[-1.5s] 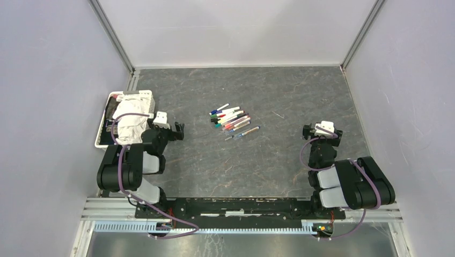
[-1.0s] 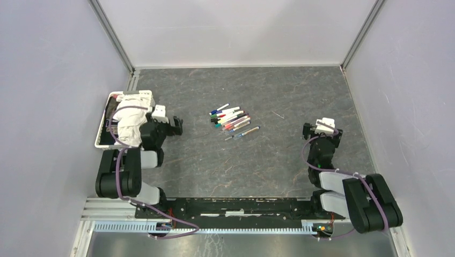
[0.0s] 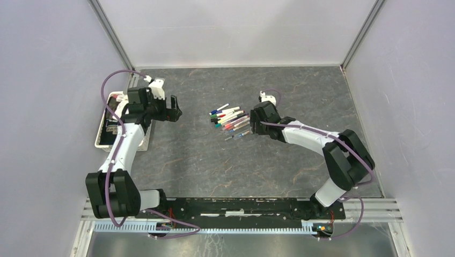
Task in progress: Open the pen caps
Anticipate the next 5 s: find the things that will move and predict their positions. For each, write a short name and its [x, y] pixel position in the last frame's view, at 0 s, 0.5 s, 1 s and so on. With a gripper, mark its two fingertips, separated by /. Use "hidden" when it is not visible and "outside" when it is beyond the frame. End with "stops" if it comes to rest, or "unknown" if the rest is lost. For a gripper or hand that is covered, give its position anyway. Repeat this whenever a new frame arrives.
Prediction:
white pen with light blue ends: [247, 132] [249, 134] [252, 135] [248, 133] [236, 124] [223, 115] [215, 108] [211, 102] [215, 110] [209, 118] [203, 139]
translucent light blue cap: [237, 136] [240, 137] [243, 139] [241, 139] [231, 133] [221, 128] [214, 122] [209, 115] [210, 120] hidden hidden
robot's left gripper: [163, 109]/[181, 112] [165, 112]/[182, 117] [166, 115]/[183, 121] [167, 115]/[184, 121] [169, 115]/[185, 121] [180, 104]/[194, 113] [200, 110]/[210, 121] [206, 118]/[213, 126] [209, 123]/[209, 123] [201, 127]/[201, 127] [190, 144]/[190, 144]
robot's right gripper: [252, 128]/[266, 128] [243, 129]/[256, 129] [248, 131]/[259, 132] [253, 133]/[258, 133] [262, 140]/[262, 140] [236, 114]/[236, 114] [212, 100]/[212, 100] [210, 99]/[210, 99] [214, 108]/[214, 108] [223, 110]/[235, 108] [213, 124]/[220, 116]

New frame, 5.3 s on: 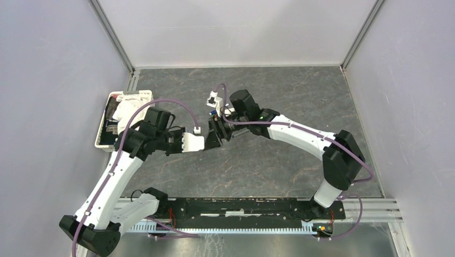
white pen with light blue ends: hidden hidden hidden hidden [219, 142] [218, 143] [219, 145] [219, 146] [219, 142] [226, 142] [232, 150]
translucent light blue cap: hidden hidden hidden hidden [207, 142] [207, 142] [208, 144] [208, 145] [207, 141] [214, 140] [220, 149]
robot's left gripper: [188, 144]/[188, 144] [187, 145]/[187, 145] [191, 131]/[191, 153] [196, 129]/[201, 148] [203, 136]/[205, 153] [206, 138]/[205, 155] [207, 144]/[207, 148] [208, 147]/[207, 149] [207, 143]/[207, 146] [173, 119]/[173, 119] [201, 145]/[199, 158]
robot's right gripper: [203, 147]/[208, 141] [196, 149]/[198, 147] [201, 150]/[201, 150] [217, 141]/[217, 141] [218, 146]/[218, 145] [216, 146]/[216, 145] [214, 147]/[214, 146] [207, 150]/[207, 149] [209, 147]/[209, 146] [235, 156]/[235, 155] [224, 154]/[224, 153]

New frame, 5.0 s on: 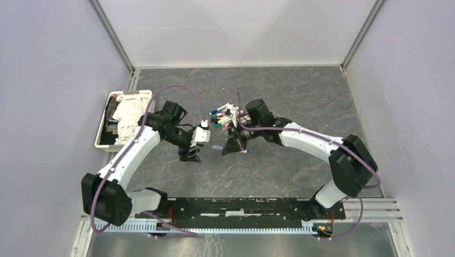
white pen with light blue ends: [230, 149] [221, 149] [220, 149] [221, 149] [219, 149] [218, 148] [218, 148] [218, 148] [218, 148] [224, 149] [233, 151]
translucent light blue cap: [218, 148] [209, 148] [208, 148] [209, 148] [208, 149] [208, 147] hidden hidden [207, 148] [213, 147] [222, 147]
robot's left gripper: [203, 146]/[201, 160] [208, 147]/[207, 152] [207, 150]/[207, 153] [210, 146]/[209, 157] [206, 140]/[205, 152] [206, 146]/[206, 148] [206, 149]/[206, 150] [206, 148]/[205, 150] [206, 148]/[206, 150] [204, 147]/[204, 149] [167, 121]/[167, 121]
robot's right gripper: [222, 153]/[222, 153] [208, 153]/[208, 152] [213, 156]/[214, 154] [217, 154]/[218, 154] [213, 153]/[213, 153] [211, 152]/[211, 152] [207, 150]/[207, 150] [210, 155]/[211, 154] [208, 154]/[209, 153] [208, 153]/[209, 153] [241, 167]/[241, 166]

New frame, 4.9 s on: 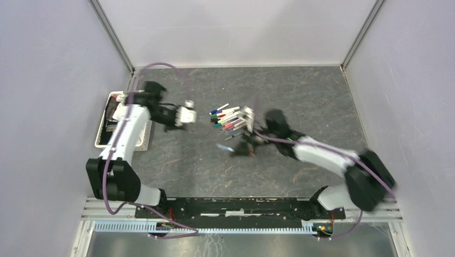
white pen with light blue ends: [235, 150] [227, 151] [219, 151] [216, 151] [215, 152] [215, 152] [217, 149] [246, 175] hidden hidden [277, 148]
robot's left gripper: [187, 128]/[187, 129] [197, 136]/[193, 151] [205, 142]/[201, 154] [205, 148]/[204, 149] [203, 151]/[203, 152] [204, 149]/[204, 150] [201, 144]/[201, 145] [176, 138]/[176, 139] [188, 140]/[188, 142] [195, 142]/[195, 144] [195, 137]/[198, 147]
robot's right gripper: [229, 155]/[230, 154] [234, 166]/[235, 166] [213, 157]/[213, 157] [207, 154]/[207, 154] [203, 153]/[205, 153] [205, 157]/[205, 157] [208, 153]/[208, 153] [242, 183]/[243, 183] [258, 150]/[260, 150] [274, 145]/[276, 144] [273, 145]/[279, 144]

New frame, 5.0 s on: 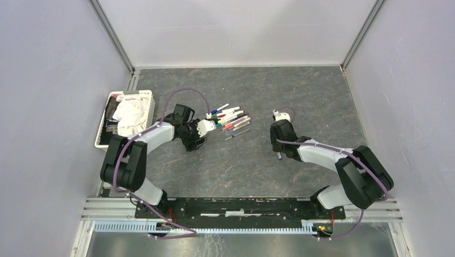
thin grey pen: [237, 134] [237, 134] [237, 134] [237, 134] [237, 134] [237, 134] [237, 134] [237, 134] [237, 134] [240, 138] [244, 143]
robot's left gripper: [194, 137]/[198, 148] [193, 117]/[201, 133] [174, 101]/[189, 112] [176, 113]/[189, 123] [177, 116]/[190, 126] [177, 120]/[190, 130] [176, 120]/[189, 131] [176, 120]/[189, 131] stops
robot's right gripper: [273, 145]/[279, 144] [271, 144]/[278, 143] [246, 111]/[257, 108] [223, 97]/[230, 90] [219, 109]/[225, 101] [217, 108]/[222, 100] [219, 107]/[224, 101] [221, 108]/[225, 103] [217, 112]/[220, 107] [218, 109]/[218, 109] [218, 105]/[218, 105]

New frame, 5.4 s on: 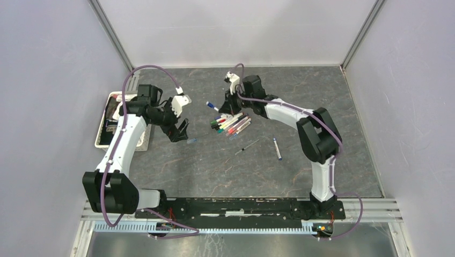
white marker with dark blue ends: [216, 109] [213, 146] [208, 145] [208, 147] [207, 149] [211, 147] [229, 152] [248, 161] [285, 145] stops
dark blue marker cap: [210, 104] [204, 142] hidden hidden hidden hidden hidden hidden hidden hidden [193, 149]
robot's left gripper: [179, 122]/[188, 137] [194, 130]/[192, 150] [201, 139]/[197, 155] [202, 147]/[201, 149] [201, 148]/[200, 150] [201, 147]/[201, 149] [190, 133]/[190, 134] [195, 142]/[195, 144] [198, 149]/[198, 152] [197, 142]/[200, 152] [198, 114]/[205, 131]
robot's right gripper: [220, 111]/[220, 111] [216, 147]/[216, 147] [211, 145]/[211, 145] [211, 149]/[211, 149] [205, 151]/[205, 151] [206, 151]/[207, 151] [233, 158]/[233, 158] [253, 145]/[254, 145] [281, 139]/[282, 139] stops

